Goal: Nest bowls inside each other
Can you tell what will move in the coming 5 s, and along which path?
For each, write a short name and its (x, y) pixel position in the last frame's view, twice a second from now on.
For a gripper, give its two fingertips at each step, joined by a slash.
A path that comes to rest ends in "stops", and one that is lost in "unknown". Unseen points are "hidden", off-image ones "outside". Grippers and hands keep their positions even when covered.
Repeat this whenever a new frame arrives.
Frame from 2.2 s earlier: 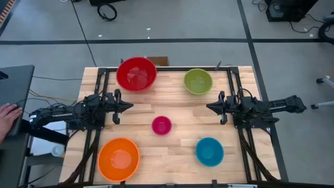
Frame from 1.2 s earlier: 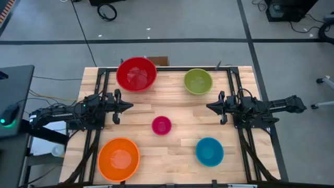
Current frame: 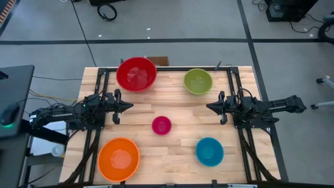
robot's left gripper: (133, 105)/(133, 106) (133, 101)/(133, 101) (132, 99)/(132, 99) (129, 94)/(129, 94) (127, 85)/(127, 86) (131, 85)/(133, 87) (129, 77)/(132, 79) (136, 90)/(137, 94) (137, 98)/(138, 101) (138, 115)/(138, 118) (131, 141)/(131, 145)
robot's right gripper: (206, 106)/(206, 105) (206, 106)/(206, 105) (208, 96)/(208, 95) (210, 91)/(210, 90) (212, 84)/(213, 84) (199, 80)/(200, 80) (194, 73)/(199, 72) (182, 82)/(187, 81) (177, 88)/(181, 87) (169, 106)/(173, 103) (165, 130)/(168, 126)

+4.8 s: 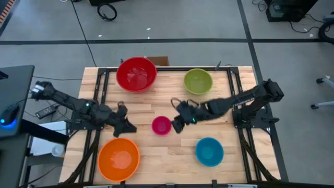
orange bowl: (118, 159) (118, 159) (121, 156) (124, 154) (128, 156) (132, 100) (137, 71) (137, 76) stops
small pink bowl: (161, 125) (161, 125) (163, 124) (165, 122) (167, 120) stops
robot's left gripper: (137, 130)/(136, 132) (121, 152)/(121, 157) (121, 149)/(121, 154) (124, 147)/(124, 152) (128, 141)/(129, 145) (127, 112)/(129, 117) (120, 86)/(123, 90) (121, 77)/(125, 80) (132, 83)/(135, 87) (141, 79)/(143, 83) (145, 72)/(147, 76)
robot's right gripper: (171, 123)/(174, 119) (149, 142)/(153, 138) (134, 144)/(137, 140) (135, 146)/(138, 142) (138, 144)/(138, 144) (143, 90)/(144, 89) (154, 60)/(154, 60) (149, 70)/(150, 70) (163, 65)/(168, 63) (193, 69)/(197, 67) (209, 81)/(213, 80)

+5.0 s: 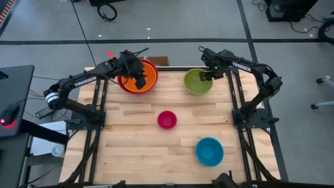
green bowl: (198, 81) (192, 82) (184, 81) (175, 77) (166, 72) (157, 72) (148, 76) (138, 80) stops
robot's left gripper: (145, 72)/(147, 76) (149, 74)/(151, 78) (152, 69)/(155, 72) (156, 61)/(160, 67) (155, 62)/(156, 64) (144, 57)/(144, 57) (130, 75)/(130, 75) (126, 74)/(129, 75) (125, 63)/(131, 65) (137, 46)/(141, 50) (144, 53)/(148, 57)
robot's right gripper: (209, 81)/(213, 80) (206, 85)/(209, 84) (191, 74)/(191, 74) (184, 67)/(184, 67) (178, 67)/(179, 66) (176, 59)/(179, 57) (181, 58)/(184, 56) (183, 69)/(186, 67) (193, 90)/(196, 89) (192, 107)/(196, 106) (202, 128)/(206, 125)

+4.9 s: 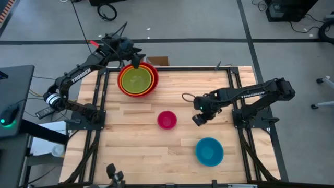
blue bowl: (209, 151) (209, 151) (209, 151) (209, 151) (203, 152) (187, 111) (176, 71) (169, 60) (161, 63) (145, 74) (138, 79)
robot's left gripper: (142, 50)/(146, 55) (157, 69)/(160, 74) (158, 100)/(161, 106) (151, 111)/(156, 117) (149, 113)/(154, 118) (142, 83)/(148, 87) (155, 58)/(160, 64) (159, 53)/(164, 59) (155, 53)/(155, 53) (137, 65)/(137, 65) (133, 73)/(134, 74)
robot's right gripper: (199, 124)/(203, 122) (203, 131)/(206, 127) (204, 135)/(207, 130) (211, 142)/(213, 135) (206, 141)/(206, 140) (194, 110)/(194, 110) (186, 63)/(186, 63) (179, 53)/(179, 52) (173, 58)/(175, 56) (173, 60)/(178, 57) (176, 67)/(181, 64)

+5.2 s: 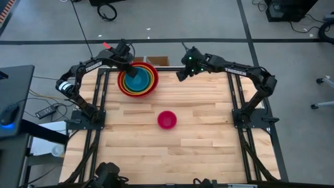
small pink bowl: (167, 120) (167, 120) (167, 120) (167, 121) (167, 122) (166, 107) (165, 98) (165, 90) (158, 84) (147, 78) (141, 80)
robot's left gripper: (130, 70)/(133, 72) (129, 77)/(133, 79) (139, 74)/(143, 76) (147, 93)/(150, 95) (142, 98)/(146, 101) (146, 95)/(151, 98) (153, 88)/(158, 92) (157, 86)/(161, 89) (155, 80)/(155, 80) (137, 73)/(137, 73) (137, 79)/(138, 80)
robot's right gripper: (177, 76)/(181, 73) (174, 93)/(177, 91) (173, 105)/(176, 101) (171, 117)/(174, 113) (170, 117)/(170, 116) (169, 102)/(170, 102) (171, 86)/(172, 85) (170, 83)/(170, 83) (167, 84)/(170, 80) (177, 70)/(182, 66) (181, 71)/(185, 68)

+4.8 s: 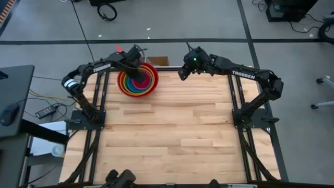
robot's left gripper: (137, 77)/(137, 77) (133, 79)/(137, 81) (128, 74)/(133, 77) (145, 67)/(148, 70) (156, 81)/(157, 83) (151, 88)/(151, 89) (143, 94)/(143, 94) (139, 98)/(139, 98) (133, 99)/(133, 99) stops
robot's right gripper: (179, 69)/(183, 66) (184, 74)/(188, 70) (190, 66)/(194, 63) (191, 64)/(193, 61) (193, 78)/(193, 78) (199, 88)/(199, 88) (208, 91)/(208, 91) (216, 93)/(216, 93) (211, 96)/(211, 96) (212, 103)/(212, 103) (210, 101)/(210, 101)

